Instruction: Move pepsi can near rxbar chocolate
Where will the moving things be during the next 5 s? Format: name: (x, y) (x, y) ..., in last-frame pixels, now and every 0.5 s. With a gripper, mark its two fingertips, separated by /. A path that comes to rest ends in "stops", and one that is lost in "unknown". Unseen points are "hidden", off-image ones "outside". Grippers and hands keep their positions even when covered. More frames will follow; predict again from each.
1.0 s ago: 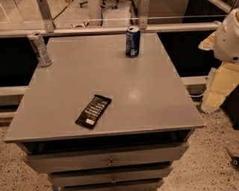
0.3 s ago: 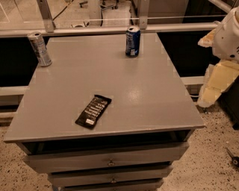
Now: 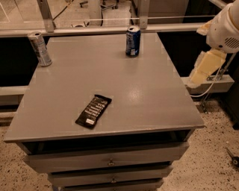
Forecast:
blue pepsi can: (133, 41) (133, 41) (133, 41) (133, 41) (133, 41) (133, 41) (131, 42) (128, 41) (128, 37) (134, 46) (134, 54)
robot gripper with yellow fingers: (190, 86)/(198, 31) (174, 63)/(193, 19) (156, 49)/(180, 17) (143, 46)/(166, 19) (132, 46)/(154, 21) (124, 47)/(140, 27) (122, 44)/(132, 31) (122, 42)/(129, 31) (124, 40)/(131, 26) (129, 49)/(137, 33) (130, 58)/(137, 41)

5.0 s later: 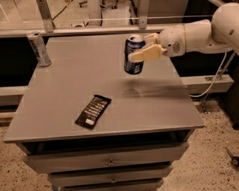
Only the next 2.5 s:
blue pepsi can: (134, 54) (129, 63) (124, 72) (120, 80) (118, 84) (117, 84)
robot gripper with yellow fingers: (130, 58)/(137, 41) (124, 67)/(131, 49) (120, 77)/(125, 56) (117, 87)/(121, 64) (115, 92)/(119, 68) (118, 99)/(117, 65)

